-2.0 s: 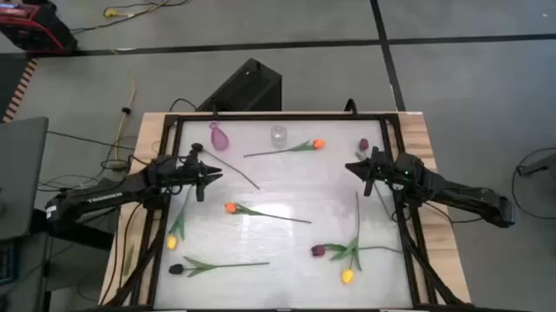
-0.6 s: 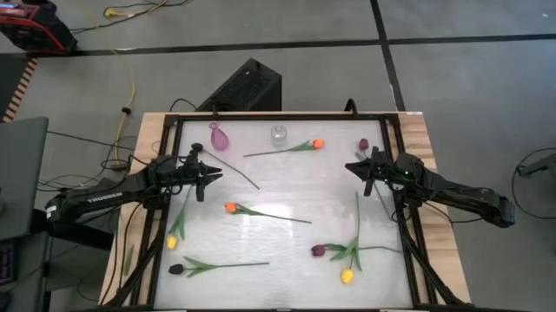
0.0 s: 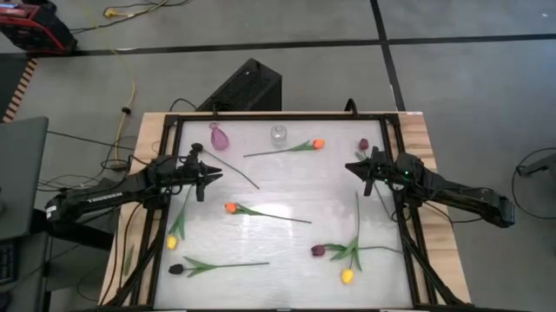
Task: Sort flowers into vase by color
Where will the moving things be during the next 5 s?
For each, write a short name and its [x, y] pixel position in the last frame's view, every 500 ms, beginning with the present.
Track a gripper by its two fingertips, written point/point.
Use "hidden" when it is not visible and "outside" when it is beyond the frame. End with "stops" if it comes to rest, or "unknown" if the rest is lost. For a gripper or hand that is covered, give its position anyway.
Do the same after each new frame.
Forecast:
robot's left gripper: [222, 171]/[223, 174] [222, 171]/[223, 174] [222, 165]/[223, 167] [232, 171]/[233, 175] [253, 185]/[253, 189] [258, 176]/[258, 181] [258, 179]/[257, 183] stops
robot's right gripper: [345, 167]/[345, 166] [345, 167]/[345, 166] [345, 167]/[345, 166] [355, 151]/[355, 150] [353, 163]/[353, 162] [345, 181]/[346, 180] [358, 184]/[359, 183] [369, 188]/[371, 188] [372, 185]/[377, 183] [372, 185]/[376, 182] [369, 181]/[369, 181]

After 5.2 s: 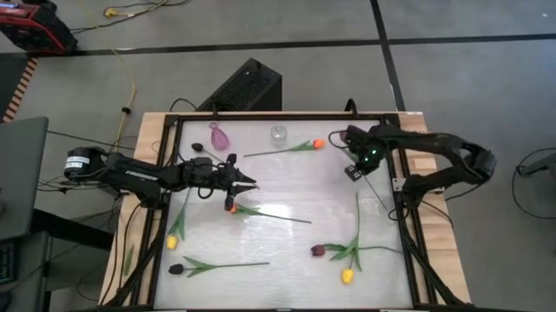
dark red tulip: [361, 169] [322, 137] [288, 121] [253, 105] [231, 94] [227, 91] [226, 91] [225, 100] [225, 109] [223, 111] [221, 113]
robot's left gripper: [256, 182]/[256, 186] [256, 178]/[256, 182] [255, 178]/[256, 182] [215, 152]/[218, 154] [203, 150]/[207, 152] stops
robot's right gripper: [360, 172]/[361, 172] [317, 151]/[318, 151] [277, 129]/[277, 129] [240, 111]/[241, 111] [220, 104]/[221, 103] [220, 101]/[220, 101] [223, 101]/[223, 101] [222, 110]/[222, 110] [226, 115]/[227, 112] [249, 126]/[253, 116] [293, 163]/[297, 153]

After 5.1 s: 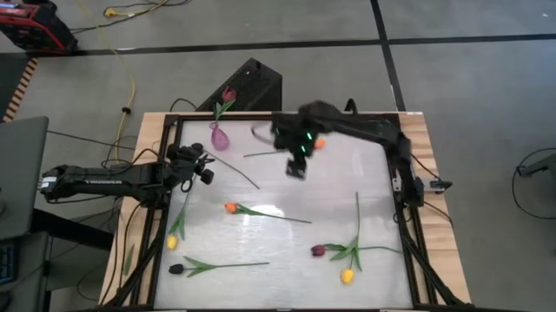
dark red tulip: [353, 250] [353, 250] [353, 250] [344, 250] [330, 250] [316, 250] [325, 226] [334, 202] [322, 197] [272, 164] [236, 127]
yellow tulip: [355, 243] [355, 243] [355, 243] [349, 244] [337, 245] [326, 245] [312, 221] [299, 198] stops
robot's left gripper: [205, 151]/[208, 154] [218, 157]/[220, 160] [233, 163]/[234, 166] [239, 163]/[241, 167] [241, 167]/[243, 171] [242, 168]/[243, 172] [242, 170]/[243, 174] [242, 170]/[243, 174] [242, 170]/[243, 174] [242, 173]/[243, 177] [226, 170]/[226, 175]
robot's right gripper: [298, 175]/[301, 164] [355, 231]/[360, 219] [373, 251]/[375, 238] [369, 255]/[370, 243] [363, 254]/[363, 253] [327, 258]/[327, 258] [331, 233]/[331, 233] [336, 219]/[336, 219] [324, 213]/[324, 213] [269, 174]/[270, 174] [233, 132]/[233, 132]

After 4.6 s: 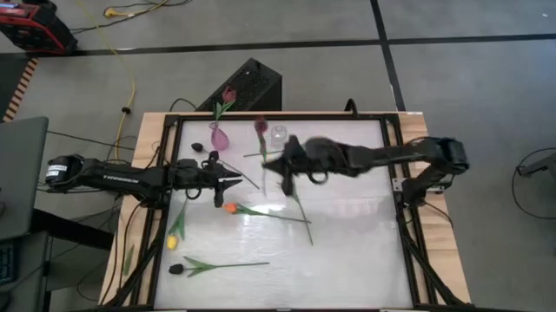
dark red tulip: [263, 152] [229, 120] [215, 122] [215, 112] [215, 112] [216, 114] [218, 117] stops
robot's left gripper: [241, 175]/[242, 179] [220, 165]/[222, 169] [205, 147]/[208, 151] [205, 145]/[208, 149] [205, 146]/[208, 149] [205, 147]/[208, 150] [205, 147]/[208, 150] [205, 147]/[208, 150] [205, 147]/[208, 150] [210, 152]/[212, 155] [225, 195]/[225, 198]
robot's right gripper: [261, 162]/[261, 161] [225, 130]/[225, 130] [213, 113]/[213, 112] [215, 108]/[215, 108] [216, 110]/[216, 110] [217, 111]/[217, 111] [218, 114]/[219, 112] [219, 121]/[222, 114] [231, 130]/[235, 118] [268, 143]/[271, 131] [303, 181]/[304, 169]

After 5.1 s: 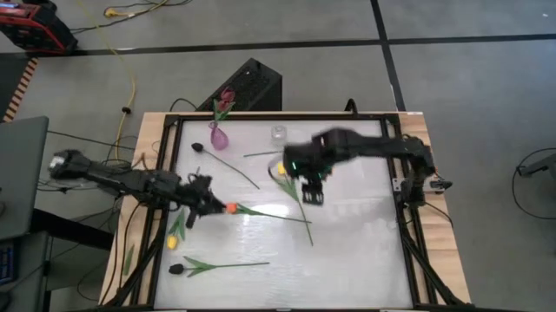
black tulip: [215, 267] [215, 267] [215, 267] [215, 267] [215, 267] [224, 260] [234, 252] [241, 247] [243, 245] [246, 265] [244, 271]
robot's left gripper: [226, 210]/[225, 213] [228, 254]/[227, 259] [226, 273]/[226, 278] [227, 266]/[227, 271] [222, 264]/[221, 269] [223, 263]/[223, 263] [245, 247]/[245, 247] [252, 244]/[252, 244] [253, 242]/[253, 242] [256, 224]/[256, 227] [251, 213]/[251, 216]
robot's right gripper: [308, 193]/[309, 179] [325, 238]/[324, 224] [329, 254]/[327, 239] [330, 254]/[327, 239] [328, 252]/[326, 237] [311, 263]/[308, 248] [297, 258]/[293, 243] [281, 236]/[279, 224] [285, 237]/[285, 237] [291, 252]/[290, 252] [287, 262]/[286, 261]

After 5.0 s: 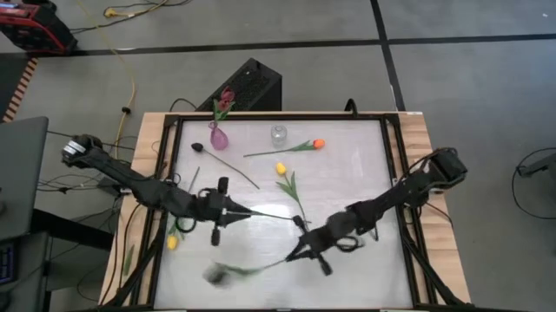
black tulip: [244, 271] [234, 210] [273, 170] [238, 191] [248, 186] [239, 196] [243, 188] [237, 174] [230, 161] [213, 121] [208, 98]
robot's left gripper: [251, 213]/[251, 216] [256, 224]/[253, 234] [266, 207]/[265, 226] [266, 215]/[264, 232] [261, 204]/[260, 223] [255, 198]/[254, 216] [256, 201]/[256, 206] [258, 205]/[258, 205] [239, 172]/[239, 172] [216, 127]/[216, 127] [211, 108]/[211, 108]
robot's right gripper: [287, 262]/[286, 261] [265, 227]/[265, 226] [262, 220]/[262, 220] [262, 222]/[262, 221] [262, 222]/[262, 221] [262, 222]/[262, 221] [262, 221]/[262, 220] [262, 224]/[261, 219] [272, 210]/[270, 196] [286, 193]/[285, 182] [289, 175]/[288, 164]

